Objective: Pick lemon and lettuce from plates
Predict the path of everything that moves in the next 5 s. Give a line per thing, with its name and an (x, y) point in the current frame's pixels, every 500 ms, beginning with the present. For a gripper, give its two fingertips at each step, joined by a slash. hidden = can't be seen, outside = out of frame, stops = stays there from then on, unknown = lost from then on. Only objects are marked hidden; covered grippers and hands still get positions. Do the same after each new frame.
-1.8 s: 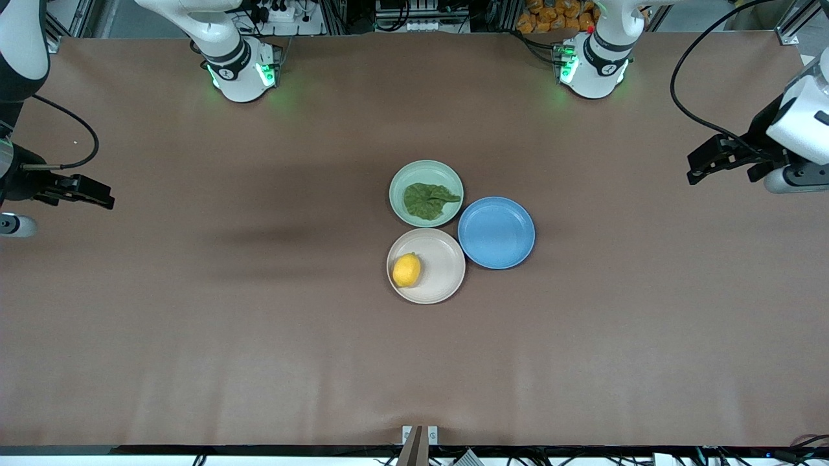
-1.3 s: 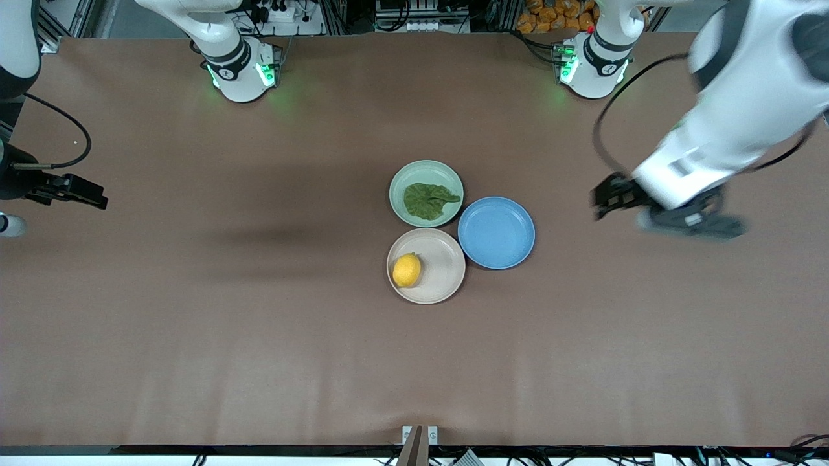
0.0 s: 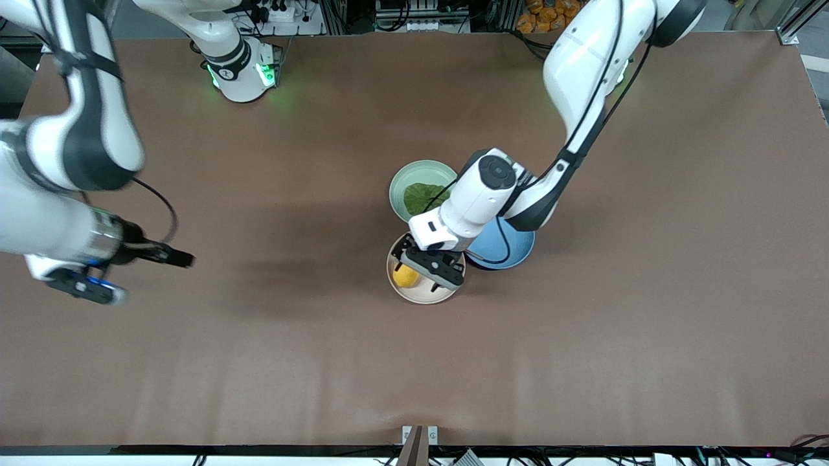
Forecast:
yellow lemon: (407, 271) (407, 271) (407, 271) (407, 271) (416, 276) (473, 276) (530, 276) (575, 276) (593, 276) (611, 277) (619, 275)
robot's left gripper: (397, 269)/(430, 288) (389, 261)/(420, 280) (392, 258)/(421, 275) (394, 260)/(421, 276) (398, 266)/(418, 278) (429, 271)/(454, 282) (513, 259)/(540, 265) (568, 264)/(596, 266) (603, 273)/(630, 273) stops
robot's right gripper: (154, 250)/(192, 261) (200, 261)/(235, 275) (220, 246)/(256, 259) (245, 217)/(282, 227) (267, 204)/(304, 216) (290, 196)/(326, 209) (332, 182)/(365, 197) (367, 180)/(397, 196) (391, 181)/(418, 197) (404, 181)/(430, 198) (408, 183)/(434, 199)

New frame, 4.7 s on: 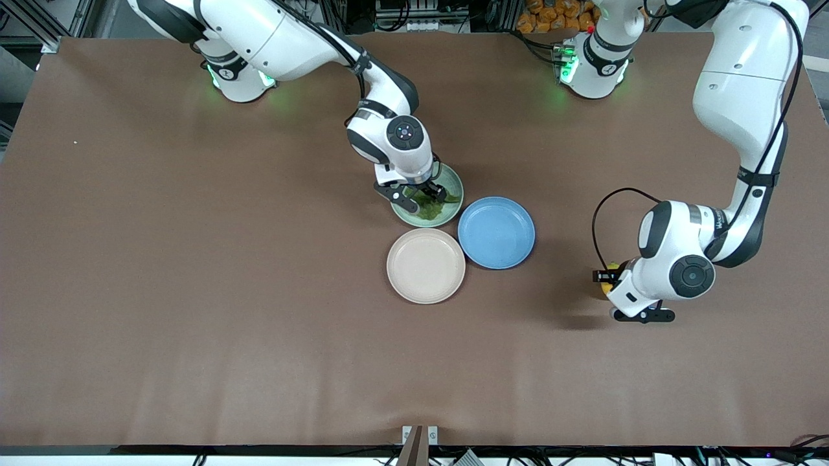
green lettuce leaf: (429, 199) (429, 199) (428, 199) (424, 201) (418, 204) (412, 206) (381, 212) (322, 224) (260, 233) (208, 240) (202, 248)
robot's left gripper: (601, 277)/(625, 277) (604, 279)/(632, 279) (603, 282)/(640, 282) (606, 284)/(642, 284) (621, 293)/(661, 292) (639, 288)/(683, 287) (658, 271)/(707, 268) (642, 261)/(694, 262) (647, 244)/(703, 244) (645, 218)/(702, 219) (636, 210)/(693, 212)
robot's right gripper: (407, 182)/(433, 198) (408, 184)/(434, 200) (416, 190)/(432, 200) (421, 195)/(426, 199) (414, 200)/(418, 203) (410, 201)/(414, 204) (389, 200)/(393, 203) (329, 216)/(333, 219) (254, 221)/(259, 223) (194, 228)/(199, 229) (203, 238)/(207, 238)

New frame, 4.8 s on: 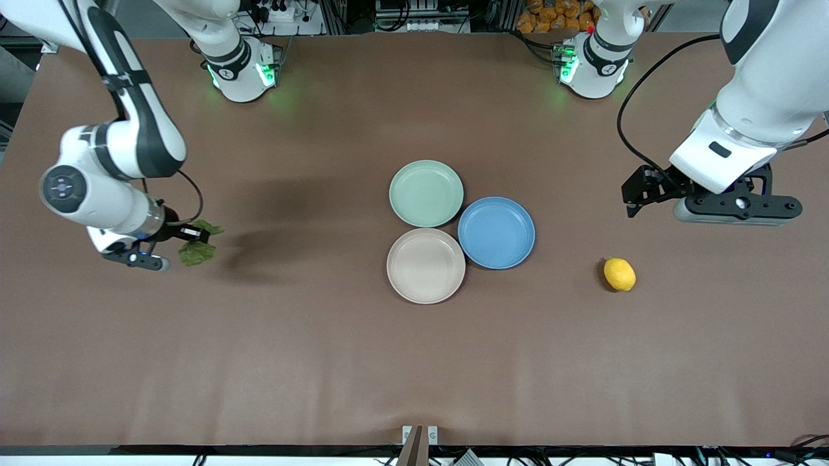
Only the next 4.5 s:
robot's left gripper: (632, 213)/(688, 216) (641, 206)/(699, 208) (660, 206)/(718, 206) (671, 207)/(728, 206) (670, 198)/(728, 196) (662, 197)/(718, 195) (661, 195)/(717, 194) stops
robot's right gripper: (191, 236)/(196, 237) (201, 241)/(205, 242) (193, 242)/(210, 245) (163, 234)/(197, 240) (147, 228)/(185, 236) (107, 217)/(152, 227) (70, 198)/(122, 205) (29, 163)/(85, 167) (7, 161)/(62, 168) (12, 165)/(67, 171)

